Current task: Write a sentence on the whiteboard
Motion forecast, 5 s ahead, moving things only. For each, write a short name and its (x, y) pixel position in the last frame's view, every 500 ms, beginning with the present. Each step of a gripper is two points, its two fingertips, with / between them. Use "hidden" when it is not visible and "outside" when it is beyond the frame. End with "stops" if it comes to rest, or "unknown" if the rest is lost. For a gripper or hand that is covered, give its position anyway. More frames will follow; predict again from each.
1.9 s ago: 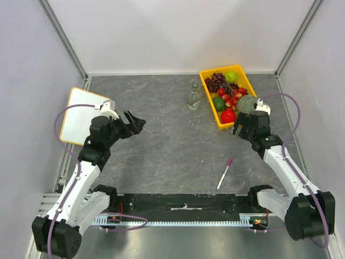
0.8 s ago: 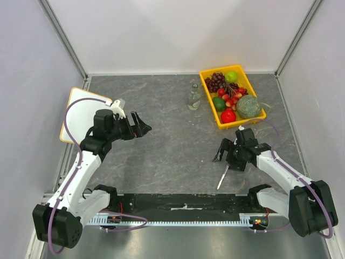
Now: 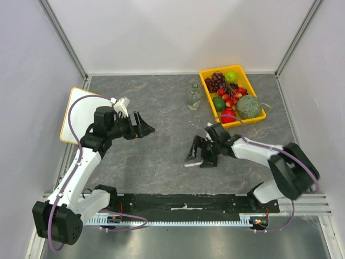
white marker with magenta cap: (201, 163) (197, 154) (197, 154) (197, 154) (191, 161) (189, 166) (190, 165) (188, 164) (188, 164) (188, 164) (188, 159)
robot's left gripper: (142, 131)/(154, 130) (154, 145)/(164, 146) (166, 149)/(175, 149) (196, 138)/(196, 138) (187, 153)/(187, 153) (184, 161)/(184, 161) (181, 162)/(181, 162) (182, 171)/(182, 171) (186, 170)/(186, 170) (165, 159)/(177, 160) (161, 156)/(173, 157)
robot's right gripper: (187, 160)/(201, 166) (180, 147)/(194, 150) (198, 153)/(211, 151) (204, 165)/(211, 165) (199, 156)/(211, 155) (196, 165)/(203, 164) (200, 174)/(200, 174) (194, 157)/(194, 157) (190, 156)/(193, 155) (186, 162)/(196, 158) (184, 161)/(185, 161)

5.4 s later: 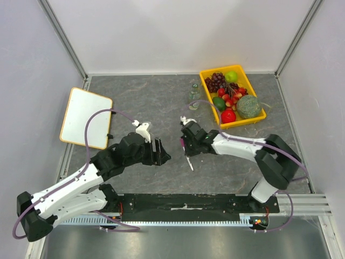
white marker with magenta cap: (187, 155) (189, 140) (190, 132) (189, 131) (186, 129) (179, 127) (176, 129) (177, 133) (177, 135) (177, 137) (179, 138)
robot's left gripper: (158, 155)/(170, 156) (181, 147)/(190, 150) (188, 144)/(195, 146) (190, 145)/(194, 146) (192, 145)/(192, 145) (177, 140)/(177, 140) (176, 148)/(176, 148) (176, 150)/(176, 150) (175, 152)/(175, 152) (174, 154)/(174, 154) (172, 152)/(173, 153)
robot's right gripper: (187, 153)/(187, 153) (185, 133)/(185, 133) (190, 131)/(190, 131) (190, 130)/(190, 130) (189, 129)/(193, 130) (187, 121)/(195, 119) (179, 130)/(179, 125) (175, 135)/(174, 132) (175, 138)/(175, 137) stops

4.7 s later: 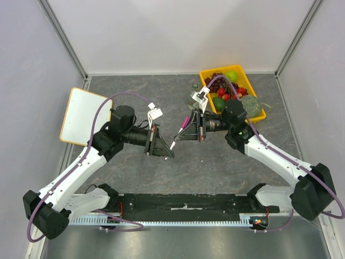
white marker with magenta cap: (177, 138) (181, 139) (185, 139) (189, 140) (190, 143) (190, 146) (190, 145) (191, 143) (192, 138) (195, 129) (197, 127)
yellow-framed whiteboard: (86, 118) (86, 118) (86, 118) (86, 118) (86, 118) (85, 118) (90, 118) (108, 117) (127, 118) (148, 122) (162, 129)
robot's left gripper: (174, 155)/(174, 155) (161, 141)/(168, 143) (131, 141)/(144, 136) (118, 144)/(127, 136) (110, 145)/(118, 137) (106, 141)/(112, 135) (105, 139)/(105, 139) (111, 141)/(111, 141) (132, 148)/(132, 148) (148, 154)/(148, 154) (159, 163)/(159, 163)
robot's right gripper: (175, 139)/(175, 139) (179, 136)/(179, 136) (186, 138)/(186, 138) (187, 141)/(187, 141) (189, 145)/(189, 145) (189, 146)/(189, 146) (189, 147)/(189, 147) (189, 147)/(189, 147) (190, 139)/(190, 139) (194, 129)/(194, 129) (196, 127)/(196, 127)

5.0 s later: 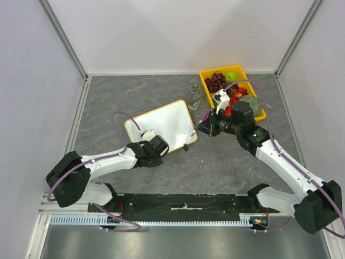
white marker with magenta cap: (197, 127) (200, 125) (202, 126) (202, 126) (202, 126) (202, 126) (203, 126) (206, 128) (212, 138) (210, 146) (208, 146)
yellow-framed whiteboard: (161, 129) (176, 140) (183, 149) (184, 150) (183, 151) stops
robot's left gripper: (158, 162)/(158, 162) (170, 172)/(170, 172) (175, 180)/(175, 180) (175, 182)/(175, 182) (174, 181)/(174, 181) (170, 182)/(170, 182) (165, 184)/(174, 186) (173, 173)/(189, 178) (170, 141)/(185, 141) (141, 125)/(155, 123) (129, 131)/(142, 127)
robot's right gripper: (196, 127)/(196, 127) (198, 125)/(198, 125) (199, 126)/(199, 126) (200, 126)/(200, 126) (200, 126)/(200, 126) (200, 126)/(200, 126) (201, 126)/(201, 126) (205, 127)/(205, 127) (210, 139)/(210, 139) (208, 146)/(208, 146) (207, 146)/(207, 146)

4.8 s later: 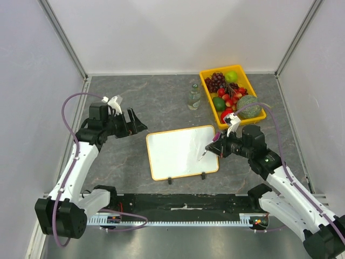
white marker with magenta cap: (209, 147) (207, 144) (206, 144) (201, 145) (196, 146) (194, 146) (192, 147) stops
robot's left gripper: (133, 131)/(146, 127) (131, 132)/(141, 127) (136, 135)/(144, 132) (141, 134)/(148, 134) (150, 143)/(158, 142) (149, 148)/(157, 147) (149, 150)/(158, 149) (150, 150)/(158, 150) (154, 155)/(158, 155) (156, 161)/(157, 161) (158, 162)/(158, 162)
robot's right gripper: (207, 147)/(207, 147) (205, 144)/(205, 144) (203, 144)/(203, 144) (200, 144)/(200, 144) (193, 148)/(193, 148) (191, 146)/(191, 146) (191, 148)/(191, 148) (190, 148)/(190, 148) (186, 148)/(186, 148) stops

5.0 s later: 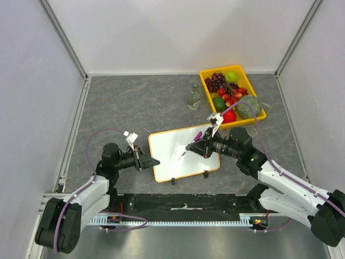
white marker with magenta cap: (190, 146) (191, 146) (191, 147) (190, 148) (187, 145) (185, 144) (181, 142) (176, 140) (172, 139) (171, 137) (174, 135)
robot's left gripper: (159, 162)/(159, 162) (162, 163)/(162, 163) (156, 163)/(160, 164) (152, 164)/(159, 163) (152, 155)/(161, 155) (149, 148)/(157, 148) (147, 147)/(154, 147) (148, 147)/(153, 147) (151, 149)/(153, 150) (154, 153)/(155, 153) (155, 153)/(155, 153)
robot's right gripper: (187, 147)/(187, 147) (188, 147)/(188, 147) (189, 147)/(189, 147) (190, 148)/(190, 148) (184, 147)/(184, 147) (183, 144)/(183, 144) (178, 144)/(178, 144) (173, 138)/(173, 138) (170, 138)/(170, 138) (168, 137)/(168, 137) (171, 134)/(171, 134)

